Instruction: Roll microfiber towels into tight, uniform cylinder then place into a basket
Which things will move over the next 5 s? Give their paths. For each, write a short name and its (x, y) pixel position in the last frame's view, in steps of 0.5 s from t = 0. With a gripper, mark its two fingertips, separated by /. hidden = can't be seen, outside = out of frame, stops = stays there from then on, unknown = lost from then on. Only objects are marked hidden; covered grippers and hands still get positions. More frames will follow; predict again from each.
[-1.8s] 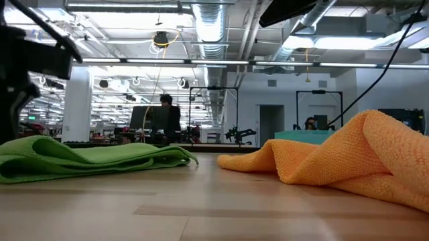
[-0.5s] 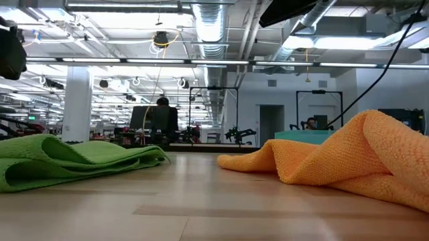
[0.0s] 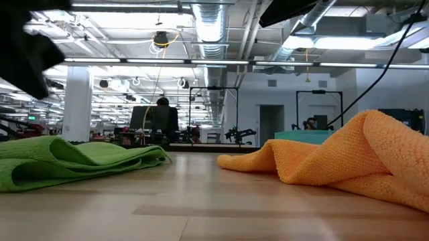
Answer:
green microfiber towel: (70, 163) (70, 163) (70, 163) (79, 161) (90, 160) stops
robot's left gripper: (48, 96)/(47, 96) (124, 119)/(124, 119) (137, 142)/(137, 142) (151, 160)/(151, 160) (173, 134)/(174, 134) (128, 82)/(127, 82) (48, 73)/(48, 73) (41, 31)/(41, 31) (46, 55)/(45, 55) (37, 85)/(2, 76) (40, 123)/outside
robot's right gripper: (262, 20)/(261, 24) (262, 20)/(261, 24) (262, 20)/(261, 24) (262, 20)/(261, 24) (264, 22)/(262, 26) (255, 11)/(255, 17) (191, 34)/(193, 35) (161, 55)/(165, 56) (156, 48)/(163, 51) (140, 95)/(148, 92) (128, 142)/(134, 132)

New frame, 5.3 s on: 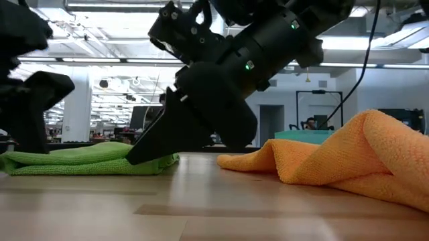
green microfiber towel: (90, 160) (90, 161) (91, 161) (81, 155) (79, 145) (79, 147) (75, 149) (80, 159) (85, 162) (90, 165) (84, 154)
robot's left gripper: (44, 157)/outside (53, 167)/(23, 178) (40, 174)/(28, 178) outside outside outside outside outside outside outside outside
robot's right gripper: (128, 156)/(134, 144) (130, 175)/(136, 163) (142, 175)/(144, 172) (145, 174)/(146, 174) (147, 139)/(147, 140) (142, 141)/(142, 141) (138, 143)/(139, 144) (146, 139)/(147, 140) (155, 134)/(155, 136) (171, 154)/(171, 155) (154, 134)/(154, 136)

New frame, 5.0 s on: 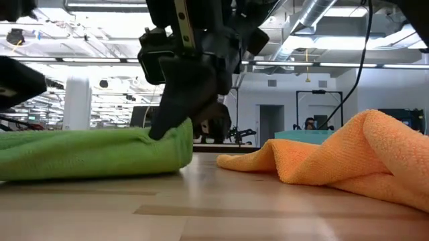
green microfiber towel: (84, 154) (85, 148) (90, 145) (98, 149) (105, 155) (108, 158) (108, 157) (109, 155) (109, 155) (109, 157) (108, 160)
robot's left gripper: outside outside outside (48, 127)/(28, 129) (60, 149)/(50, 151) (54, 181)/(47, 183) (45, 186)/(37, 188) (46, 186)/(37, 189) (47, 185)/(39, 188) stops
robot's right gripper: (154, 134)/(154, 136) (149, 127)/(150, 128) (156, 136)/(156, 137) (156, 137)/(156, 139) (163, 144)/(164, 145) (163, 146)/(165, 148) (172, 144)/(181, 155) (192, 76)/(196, 86) (172, 103)/(175, 102) (156, 113)/(158, 113) (170, 165)/(171, 164)

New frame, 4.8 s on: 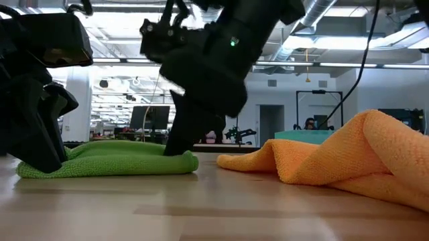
robot's left gripper: (50, 184)/(42, 187) (49, 180)/(41, 183) (72, 112)/(64, 110) (94, 154)/(88, 156) (82, 174)/(77, 177) (78, 174)/(71, 177) (74, 170)/(67, 174) (74, 167)/(66, 170) (87, 161)/(73, 168) (94, 163)/(80, 170) (97, 161)/(85, 168)
robot's right gripper: (166, 156)/(166, 155) (173, 167)/(174, 167) (171, 167)/(171, 167) (172, 168)/(172, 167) (168, 169)/(171, 167) (206, 103)/(207, 102) (228, 63)/(228, 64) (185, 87)/(186, 87) (165, 118)/(165, 115) (153, 102)/(156, 100) (169, 126)/(166, 120)

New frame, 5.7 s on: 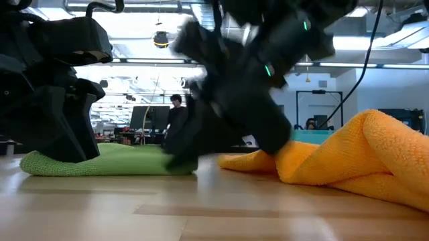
green microfiber towel: (109, 160) (109, 159) (109, 157) (107, 156) (107, 156) (112, 158) (117, 159) (108, 155) (99, 152) (95, 147) (110, 150)
robot's left gripper: (94, 163)/(82, 170) (90, 157)/(76, 163) (70, 105)/(40, 102) (82, 62)/(49, 62) (81, 132)/(53, 144) (87, 161)/(63, 175) (67, 169)/(65, 170) outside outside outside outside
robot's right gripper: (166, 168)/(163, 153) (172, 184)/(172, 177) (171, 182)/(172, 179) (168, 180)/(169, 177) (168, 180)/(169, 177) (168, 182)/(169, 179) (165, 176)/(165, 177) (186, 118)/(186, 129) (182, 161)/(185, 167) (175, 160)/(179, 166) (187, 168)/(191, 174)

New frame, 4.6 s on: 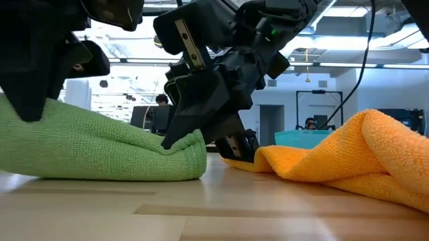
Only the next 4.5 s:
green microfiber towel: (94, 146) (114, 151) (118, 152) (121, 154) (125, 157) (129, 158) (131, 155) (131, 155) (130, 156) (128, 159)
orange microfiber towel: (352, 161) (353, 161) (353, 162) (353, 162) (354, 163) (354, 165) (357, 172) (359, 179) stops
robot's left gripper: outside outside (11, 50)/outside (69, 135)/(58, 137) (86, 160)/(83, 163) (72, 181)/(68, 184) (70, 183)/(66, 185) (72, 182)/(68, 185) (73, 182)/(69, 184) (76, 181)/(73, 183)
robot's right gripper: (175, 160)/(179, 166) (185, 167)/(189, 173) (182, 166)/(185, 171) (180, 165)/(184, 170) (181, 164)/(185, 169) (176, 154)/(186, 169) (193, 84)/(200, 103) (196, 40)/(192, 62) (172, 113)/(172, 114) (179, 148)/(179, 148)

